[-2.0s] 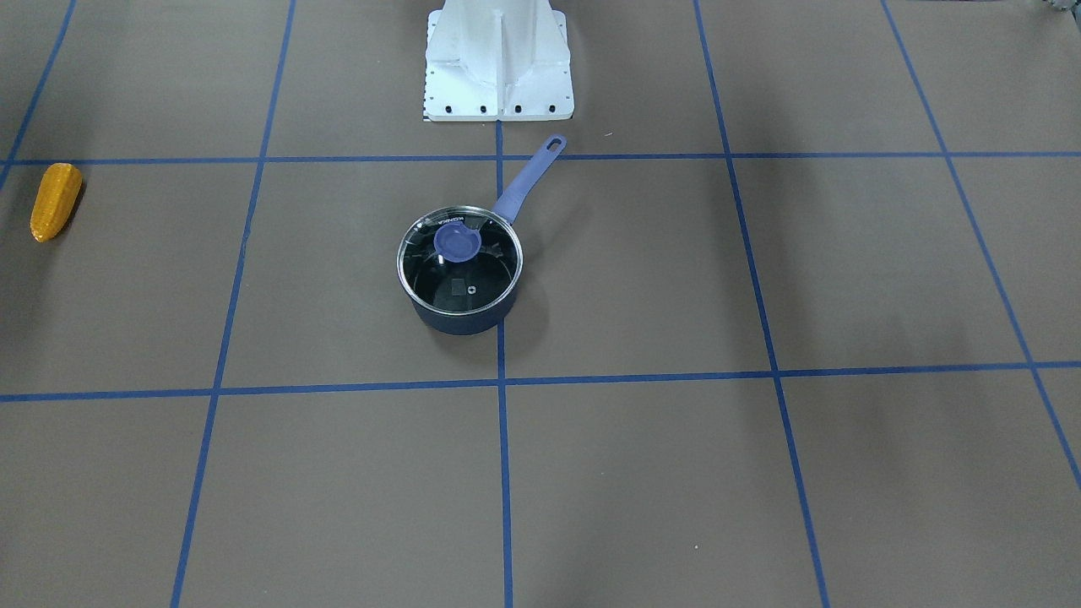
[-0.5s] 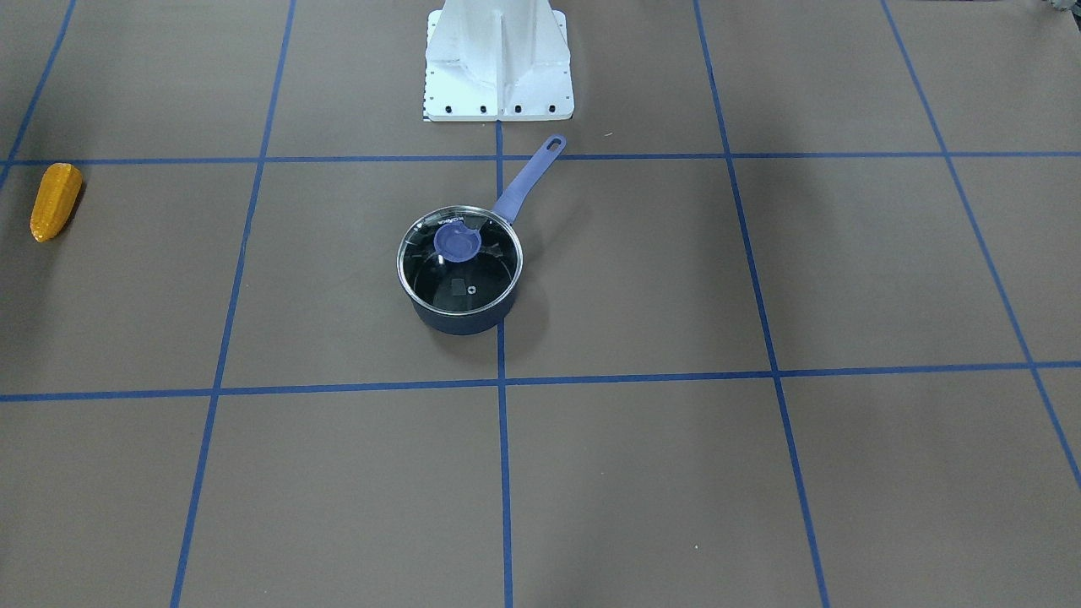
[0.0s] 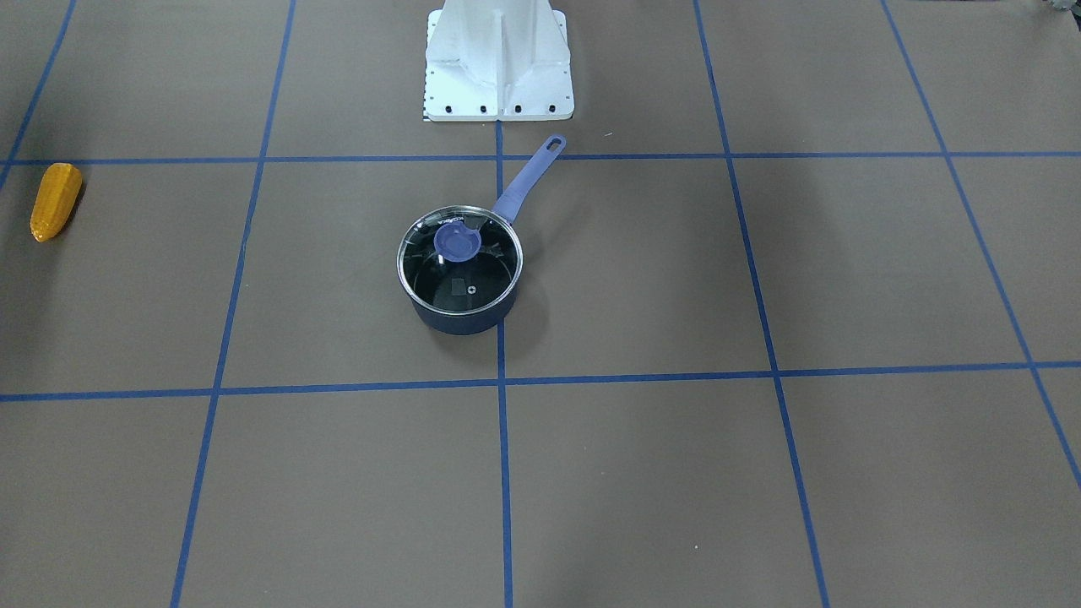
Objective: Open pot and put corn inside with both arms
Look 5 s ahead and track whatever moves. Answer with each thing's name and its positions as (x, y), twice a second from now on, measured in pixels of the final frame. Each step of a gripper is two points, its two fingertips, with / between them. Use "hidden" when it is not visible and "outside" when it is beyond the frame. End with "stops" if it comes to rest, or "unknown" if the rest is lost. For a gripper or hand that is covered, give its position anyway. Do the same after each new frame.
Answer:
glass lid with blue knob: (459, 260) (459, 260) (459, 260) (459, 260) (459, 260) (459, 260) (459, 261) (457, 262) (467, 253) (501, 229) (640, 219)
robot's left gripper: outside outside/(1010, 259) (860, 294)/(786, 278) (651, 251)/(581, 245) (525, 226)/(458, 228) (489, 227)/(424, 229) (484, 239)/(421, 241) (484, 245)/(428, 247) (475, 240)/(429, 241) (525, 214)/(478, 210) (675, 208)/(629, 196)

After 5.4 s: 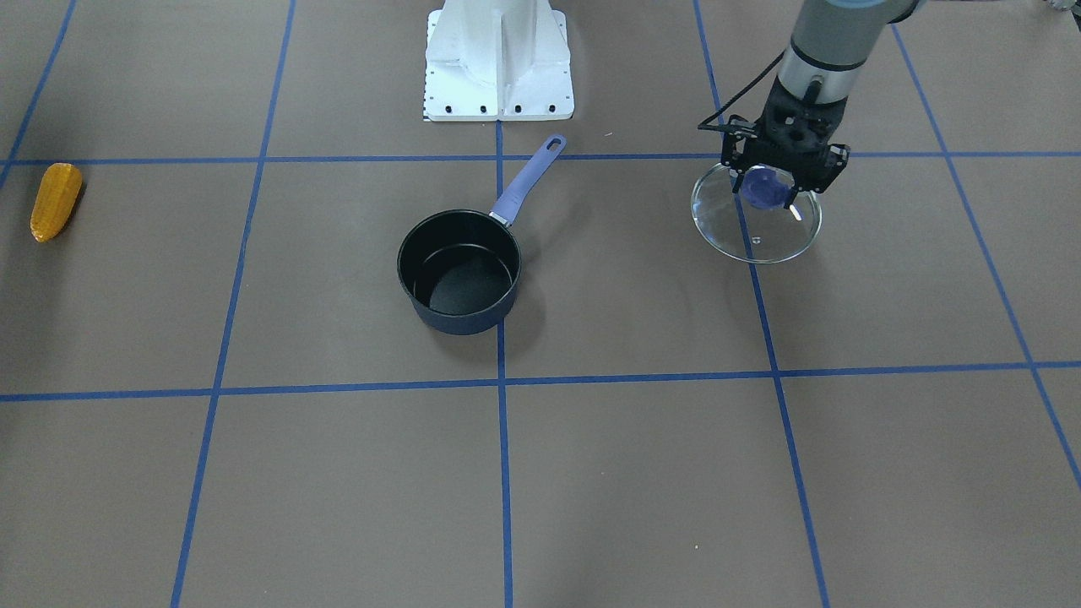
glass lid with blue knob: (757, 211) (775, 235) (793, 260) (806, 278) stops
yellow corn cob: (56, 201) (56, 201) (56, 201) (56, 201) (56, 201) (56, 201) (56, 201) (56, 201) (56, 201) (56, 201) (105, 233)
robot's left gripper: (779, 205)/(734, 191) (809, 236)/(769, 220) (814, 267)/(776, 251) (832, 278)/(794, 261) (841, 282)/(794, 262) (924, 291)/(862, 268) outside/(1075, 256) outside stops
robot's right gripper: outside outside outside outside outside outside outside (26, 220)/outside (50, 198)/outside (79, 213)/(24, 213) (80, 219)/(53, 219)

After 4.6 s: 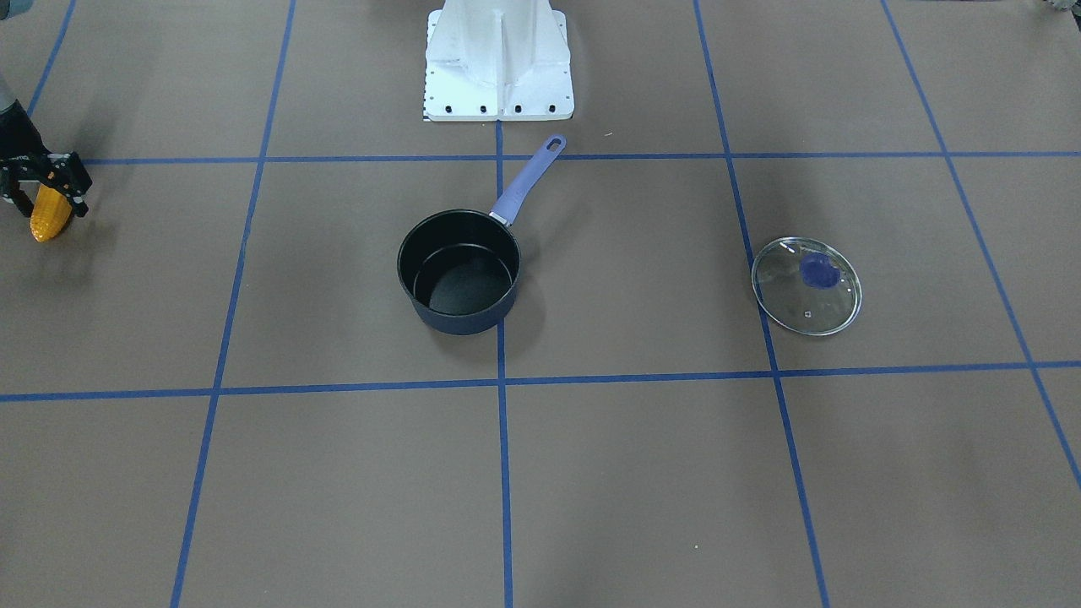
yellow corn cob: (56, 201) (119, 241) (182, 281) (245, 321) (321, 307) (397, 293) (470, 280) stops
robot's right gripper: (83, 215)/(32, 214) (83, 219)/(57, 219) (139, 260)/(113, 261) (264, 329)/(236, 329) (379, 318)/(349, 313) (479, 284)/(451, 278) (486, 289)/(442, 279) (443, 302)/(378, 286) (267, 345)/(185, 341) (27, 344)/outside outside

